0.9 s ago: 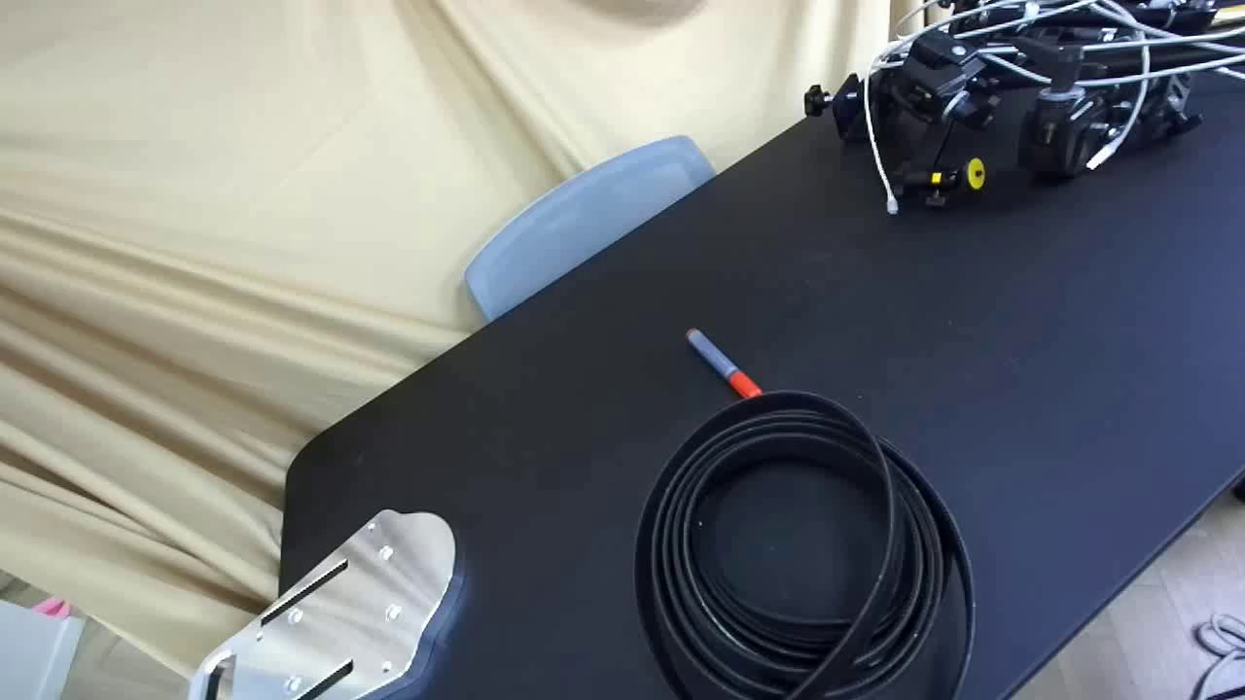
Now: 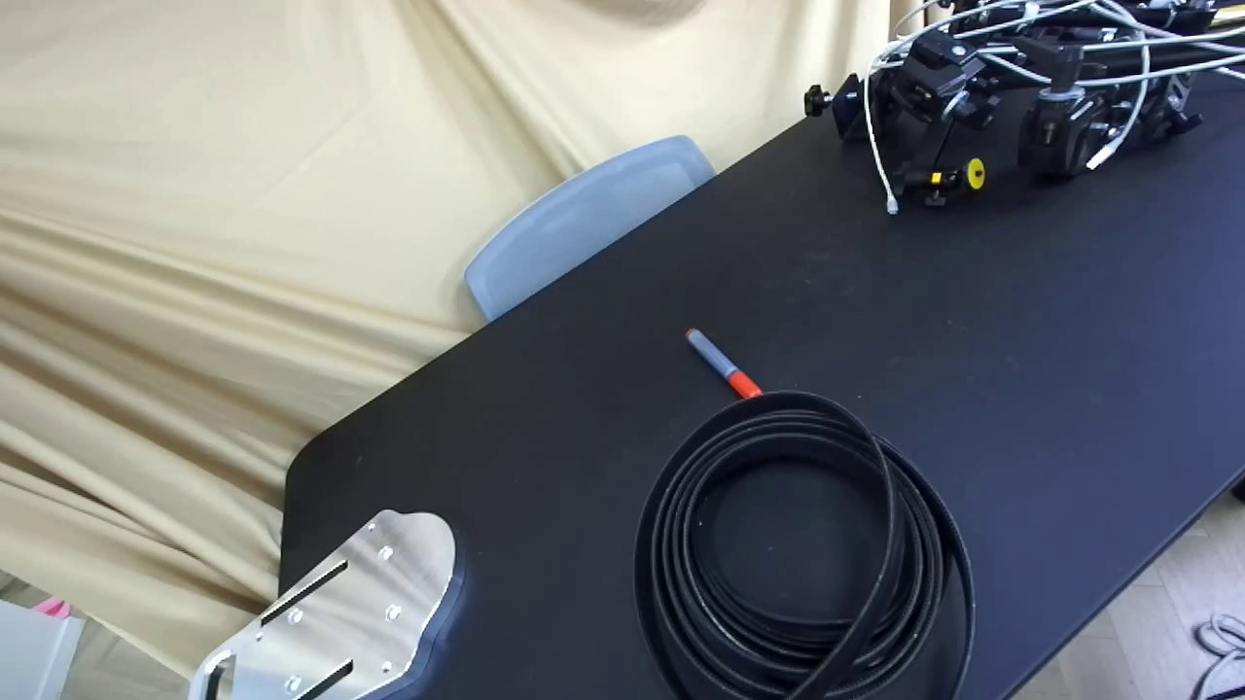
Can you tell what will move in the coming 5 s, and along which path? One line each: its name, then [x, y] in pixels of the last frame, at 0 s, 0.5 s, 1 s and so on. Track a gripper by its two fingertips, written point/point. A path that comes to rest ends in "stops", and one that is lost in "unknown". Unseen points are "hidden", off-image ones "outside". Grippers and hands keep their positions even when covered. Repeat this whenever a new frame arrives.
grey marker with red cap: [726, 366] [726, 366] [726, 366] [726, 366] [726, 366] [726, 366] [726, 366] [726, 366] [726, 355] [726, 344] [726, 332]
black two-finger robot gripper: outside outside [955, 133]/[1044, 105] [802, 252]/[902, 217] [787, 278]/[885, 243] [770, 303]/[866, 268] [730, 334]/[814, 296] [691, 365]/[762, 323] [690, 355]/[743, 321] [691, 341]/[727, 317] [693, 327]/[710, 313]

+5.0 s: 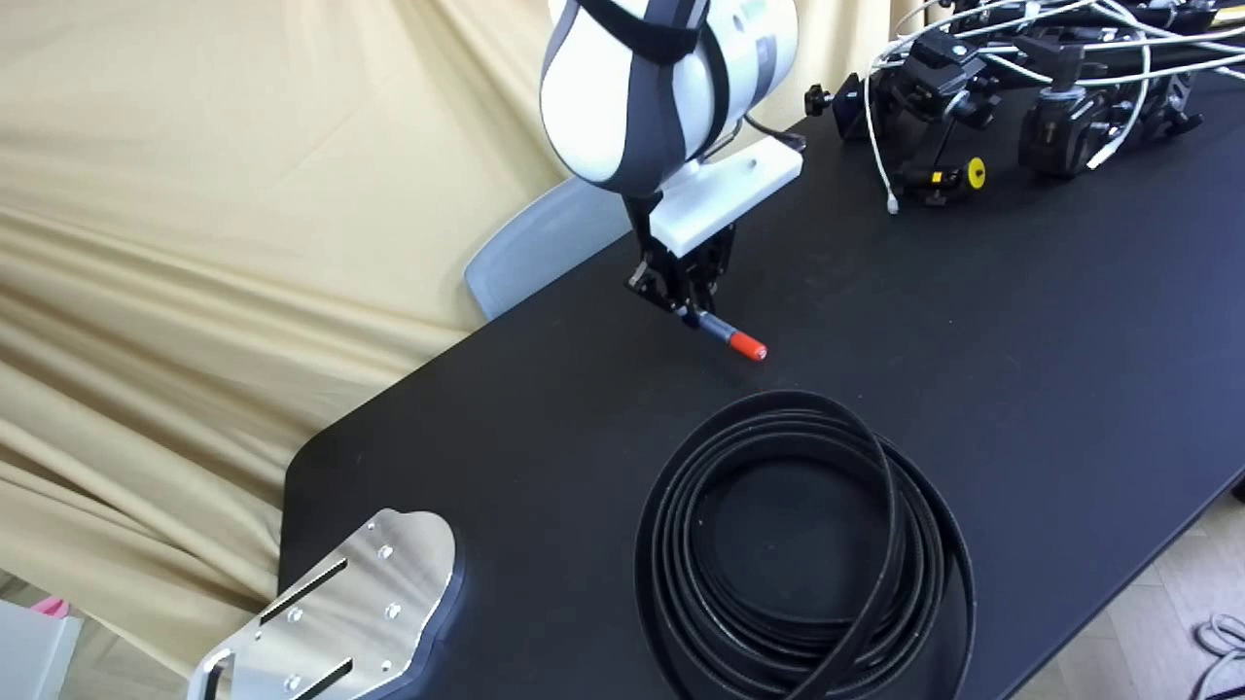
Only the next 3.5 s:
grey marker with red cap: [726, 332] [774, 261] [896, 266] [956, 281] [973, 299] stops
black two-finger robot gripper: [693, 327]/[710, 313] [739, 251]/[759, 237] [854, 247]/[877, 234] [916, 260]/[943, 248] [935, 278]/[963, 266] [916, 275]/[967, 261] [891, 269]/[969, 253] [871, 264]/[971, 247]

